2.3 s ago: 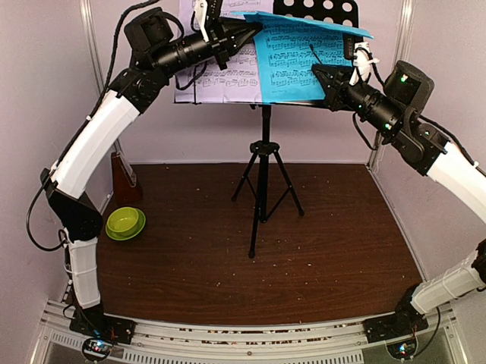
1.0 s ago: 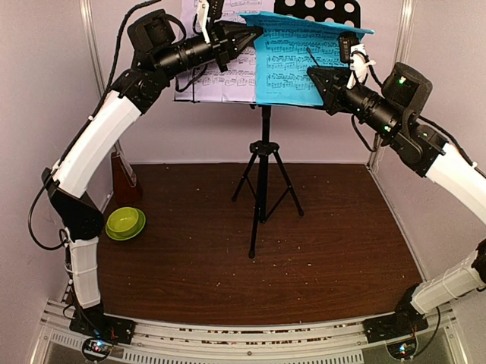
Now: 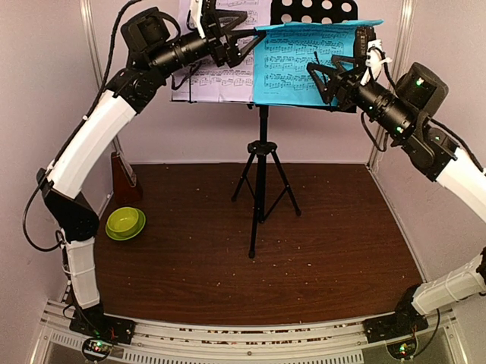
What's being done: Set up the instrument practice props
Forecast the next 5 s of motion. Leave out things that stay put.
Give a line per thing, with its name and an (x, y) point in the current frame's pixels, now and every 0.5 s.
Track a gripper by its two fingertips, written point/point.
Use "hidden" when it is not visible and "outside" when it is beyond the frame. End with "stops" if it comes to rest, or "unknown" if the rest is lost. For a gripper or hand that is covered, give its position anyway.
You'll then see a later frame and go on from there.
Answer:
blue sheet music page: (305, 63) (303, 54) (303, 50) stops
brown wooden metronome: (125, 180) (125, 180) (125, 180) (125, 180) (125, 180) (125, 180) (125, 180) (125, 180) (125, 180) (129, 180) (151, 182)
robot's left gripper: (247, 16)/(265, 34) (237, 10)/(258, 29) (216, 19)/(239, 35) (164, 45)/(188, 43) (114, 105)/(137, 89) (88, 151)/(113, 135) (94, 156)/(119, 143) (102, 157)/(125, 149) (111, 162)/(130, 157) (115, 163)/(127, 160) (139, 160)/(151, 159)
robot's right gripper: (308, 65)/(331, 57) (295, 30)/(317, 28) (294, 5)/(319, 9) (307, 2)/(337, 7) (368, 31)/(396, 40) (382, 105)/(408, 116) (372, 129)/(399, 140) (360, 132)/(388, 142) (352, 132)/(381, 141) stops

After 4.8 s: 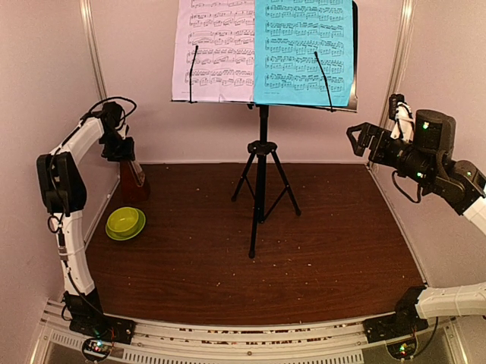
brown wooden metronome: (133, 180) (169, 191) (197, 224) (226, 256) (249, 264) (249, 265) (249, 265) (249, 265) (249, 265) (248, 266) (255, 271)
robot's left gripper: (123, 160)/(135, 159) (158, 166)/(170, 168) (173, 194)/(185, 200) (215, 227)/(226, 238) (243, 233)/(254, 245) (231, 220)/(254, 242) (172, 222)/(199, 229) (162, 223)/(189, 228) (160, 223)/(187, 228) (161, 222)/(187, 230) (174, 229)/(195, 242)
robot's right gripper: (349, 130)/(377, 139) (354, 132)/(382, 140) (357, 150)/(383, 156) (364, 168)/(387, 173) (364, 179)/(386, 185) (341, 194)/(363, 196) (274, 227)/(303, 218) (226, 234)/(259, 222) (229, 247)/(256, 237) (239, 240)/(256, 235) (258, 240)/(269, 235)

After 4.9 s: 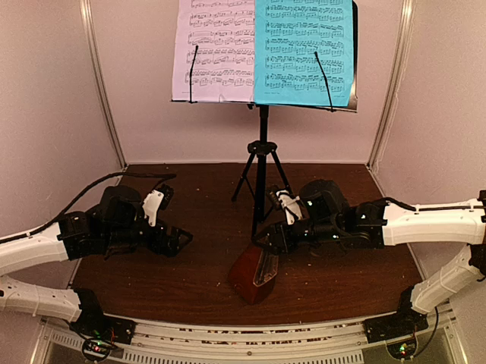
brown wooden metronome: (254, 272) (257, 268) (256, 264) (252, 266) (252, 266) (252, 266) (251, 267) (250, 267) (247, 268) (243, 271) (237, 275)
robot's left gripper: (168, 225)/(191, 236) (189, 244)/(205, 261) (198, 262)/(213, 285) (211, 270)/(226, 296) (223, 272)/(237, 298) (225, 274)/(237, 294) (226, 276)/(235, 291) (225, 272)/(239, 295) (223, 274)/(239, 296) (222, 278)/(236, 295) (202, 263)/(223, 286)
robot's right gripper: (254, 240)/(267, 235) (261, 234)/(271, 230) (261, 229)/(274, 231) (258, 233)/(272, 236) (257, 234)/(272, 236) (255, 234)/(270, 236) (254, 234)/(269, 235) (253, 234)/(268, 236) (249, 237)/(265, 238) (247, 239)/(264, 239) (238, 242)/(256, 241)

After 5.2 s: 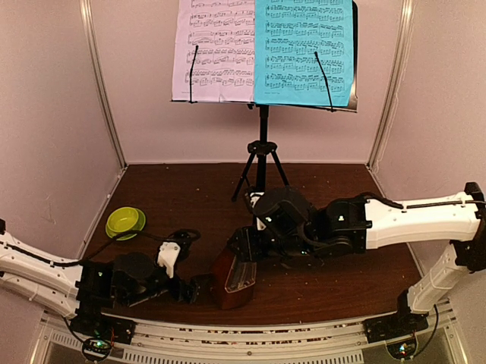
brown wooden metronome: (235, 276) (233, 273) (238, 269) (240, 268) (240, 268) (229, 270) (222, 271) (222, 271) (221, 270) (214, 253) (206, 227)
robot's left gripper: (189, 253)/(213, 274) (172, 255)/(196, 275) (181, 255)/(204, 279) (198, 256)/(222, 280) (188, 247)/(213, 264) (181, 230)/(208, 241) (195, 225)/(226, 238) (208, 238)/(241, 247) (212, 244)/(232, 247) (209, 217)/(232, 224) (203, 194)/(226, 206)
robot's right gripper: (230, 243)/(248, 240) (225, 246)/(244, 239) (209, 246)/(243, 234) (255, 232)/(280, 229) (262, 262)/(272, 260) (243, 283)/(250, 280) (243, 276)/(254, 271) (261, 259)/(279, 254) (268, 260)/(287, 255) (263, 257)/(280, 246) (242, 258)/(256, 243)

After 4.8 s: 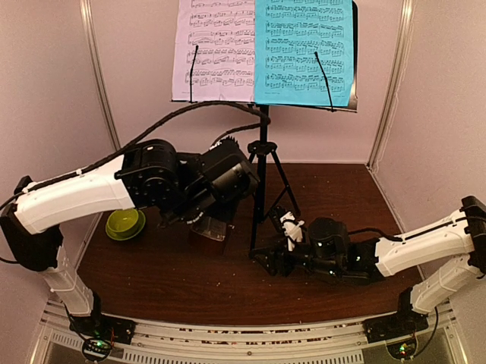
brown wooden metronome: (213, 224) (198, 231) (192, 234) (191, 235) (193, 235) (193, 237) (192, 235) (192, 232) stops
robot's left gripper: (208, 187)/(233, 196) (199, 196)/(222, 209) (195, 195)/(219, 207) (195, 196)/(219, 208) (197, 197)/(220, 209) (197, 198)/(220, 210) (192, 199)/(215, 210) (190, 199)/(213, 210) (189, 198)/(212, 209) (191, 193)/(215, 205) (192, 194)/(216, 205)
robot's right gripper: (251, 254)/(267, 241) (230, 259)/(242, 245) (214, 257)/(223, 246) (208, 255)/(216, 245) (215, 247)/(220, 242) (216, 249)/(216, 248) (215, 245)/(216, 244) (213, 237)/(214, 237) (215, 254)/(222, 247) (216, 248)/(223, 241) (218, 245)/(226, 238)

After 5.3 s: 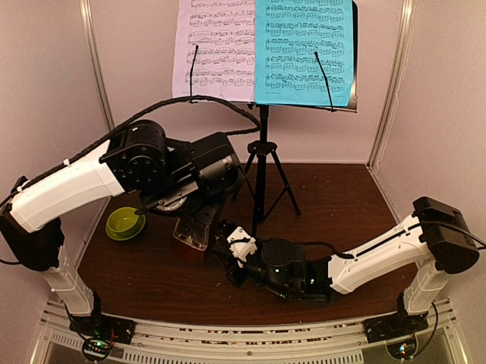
brown wooden metronome: (196, 231) (198, 231) (199, 231) (200, 230) (200, 230) (201, 233) (204, 237) (210, 240) (217, 242) (222, 241) (226, 240)
robot's left gripper: (194, 194)/(218, 205) (196, 193)/(220, 205) (198, 194)/(222, 206) (201, 192)/(224, 205) (202, 193)/(224, 207) (200, 197)/(222, 210) (198, 200)/(220, 211) (199, 209)/(219, 219) (213, 213)/(230, 223) (222, 214)/(236, 225) (211, 205)/(228, 222)
robot's right gripper: (212, 249)/(220, 241) (221, 240)/(227, 235) (221, 242)/(227, 236) (222, 240)/(228, 234) (220, 239)/(223, 236) (223, 241)/(224, 240) (226, 242)/(226, 242) (232, 248)/(240, 240) (244, 245)/(258, 233) (250, 227)/(272, 214) (241, 209)/(267, 199)

